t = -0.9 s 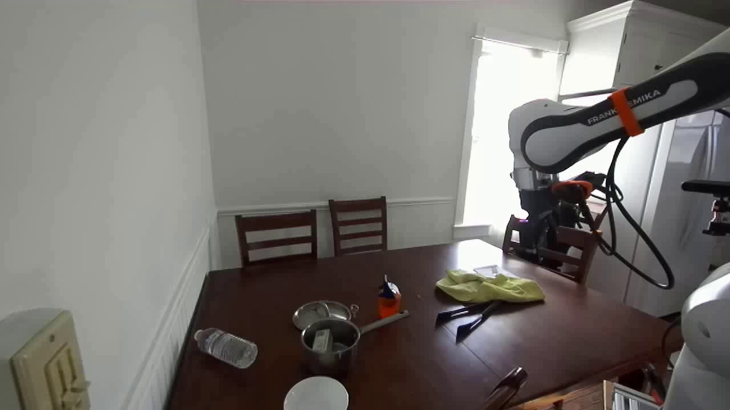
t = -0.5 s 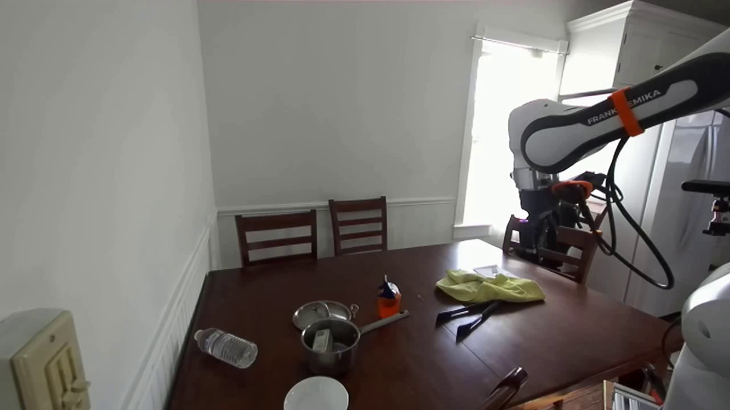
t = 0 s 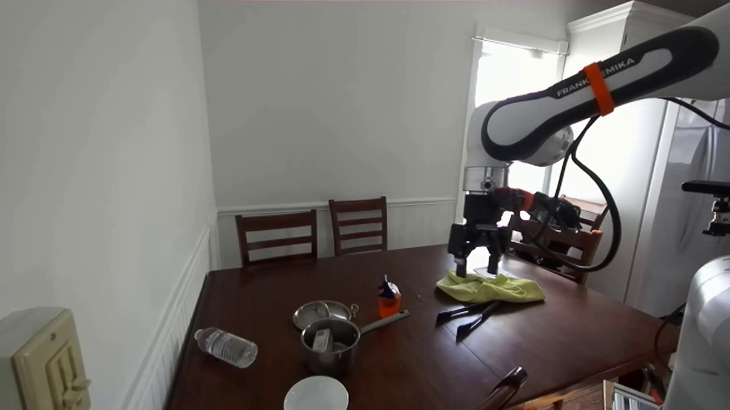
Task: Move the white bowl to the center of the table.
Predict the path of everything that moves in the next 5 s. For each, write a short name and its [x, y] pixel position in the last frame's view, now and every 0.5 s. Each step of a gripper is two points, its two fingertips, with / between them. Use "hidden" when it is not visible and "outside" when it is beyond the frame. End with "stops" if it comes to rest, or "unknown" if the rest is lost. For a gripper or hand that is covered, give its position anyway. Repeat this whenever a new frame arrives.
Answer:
white bowl: [316, 400] [316, 400] [316, 400] [316, 400] [316, 400] [316, 400] [314, 399] [312, 398] [322, 375] [347, 318] [373, 261]
gripper: [490, 273]/[461, 276] [452, 298]/[419, 296] [419, 313]/[389, 306] [378, 362]/[349, 356] [373, 376]/[344, 371] [355, 385]/[326, 377] [345, 396]/[320, 389] [337, 401]/[327, 400] [334, 396]/[332, 396] [328, 331]/[327, 330] [389, 274]/[388, 272]

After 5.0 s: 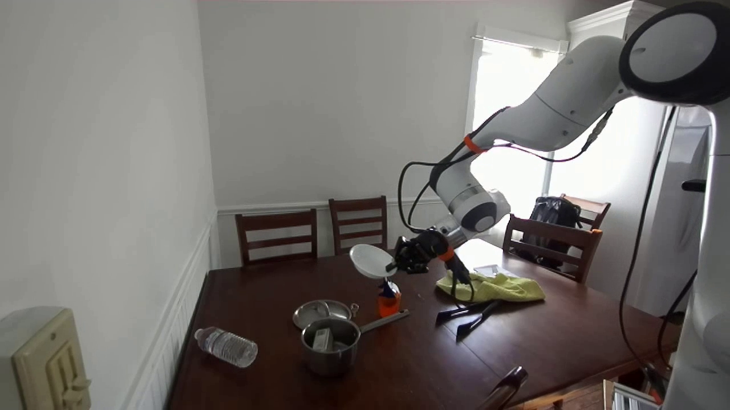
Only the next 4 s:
white bowl: [373, 261] [386, 254] [415, 247] [439, 277] [433, 293] [423, 277] [421, 278] [419, 286] [419, 289]
gripper: [389, 274]/[388, 272] [403, 270]/[402, 268] [432, 256]/[431, 254] [454, 284]/[452, 282] [447, 301]/[446, 300] [434, 286]/[433, 285] [432, 287]/[431, 286] [432, 296]/[431, 295] [437, 299]/[428, 288]

